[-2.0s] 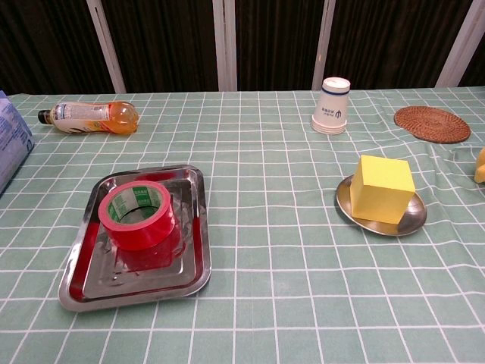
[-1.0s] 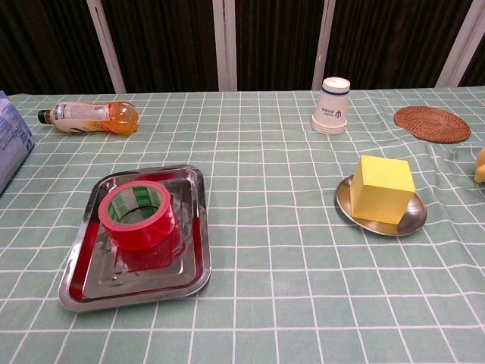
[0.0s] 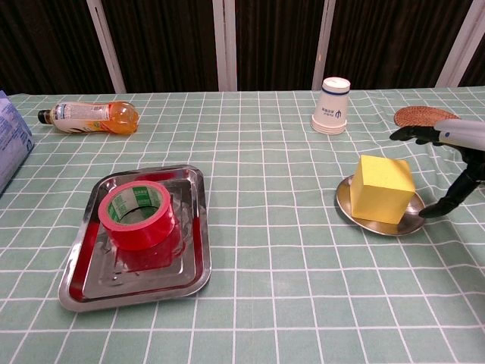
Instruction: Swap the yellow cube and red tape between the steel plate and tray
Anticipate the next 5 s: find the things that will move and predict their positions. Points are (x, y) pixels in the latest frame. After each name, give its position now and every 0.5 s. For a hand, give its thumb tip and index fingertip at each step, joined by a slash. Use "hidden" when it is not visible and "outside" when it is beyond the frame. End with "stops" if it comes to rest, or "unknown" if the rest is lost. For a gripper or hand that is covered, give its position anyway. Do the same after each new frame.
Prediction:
yellow cube: (381, 189) (380, 190) (356, 158) (281, 152) (274, 162) (271, 166) stops
red tape roll: (136, 215) (136, 215) (136, 215) (136, 215) (136, 215) (136, 215) (136, 215) (136, 215) (138, 215) (139, 215) (170, 200)
left robot hand: outside outside outside outside outside outside (14, 183)/(64, 112) (82, 227)/(134, 161) (131, 237)/(178, 173) (124, 243)/(170, 188) (159, 228)/(202, 170)
right robot hand: (421, 214)/(391, 137) (395, 215)/(369, 157) (366, 179)/(352, 125) (291, 171)/(277, 121) (339, 164)/(315, 92) (460, 161)/(430, 67) outside outside outside outside outside

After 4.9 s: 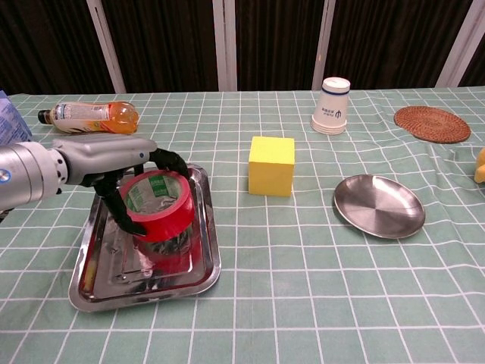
yellow cube: (271, 166) (271, 166) (271, 166) (271, 166) (271, 166) (271, 166) (271, 166) (273, 159) (210, 133) (156, 169) (135, 195)
red tape roll: (156, 206) (227, 179) (275, 220) (285, 238) stops
left robot hand: (145, 232)/(188, 177) (214, 212)/(260, 141) (261, 252)/(305, 189) (263, 246)/(310, 180) (276, 189)/(311, 118) (269, 167)/(292, 103) (271, 185)/(289, 128) (281, 176)/(294, 134) (220, 151)/(237, 107) (160, 188)/(187, 135) (138, 210)/(177, 141)

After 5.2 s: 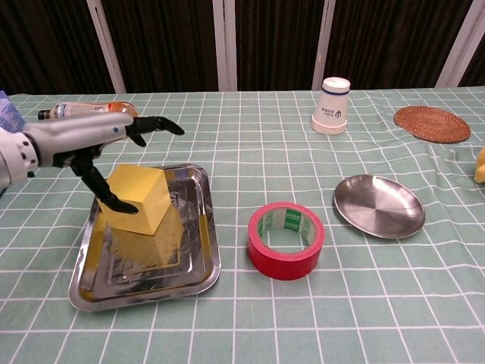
red tape roll: (286, 240) (286, 240) (286, 240) (286, 240) (286, 240) (288, 238) (325, 211) (372, 189) (388, 201) stops
right robot hand: outside (483, 212)/(462, 122) (425, 237)/(380, 146) (353, 265)/(294, 177) (321, 269)/(270, 192) (305, 265)/(264, 200) (338, 234)/(300, 176) (386, 209)/(349, 153) (407, 215)/(367, 155) (411, 211)/(369, 137) outside

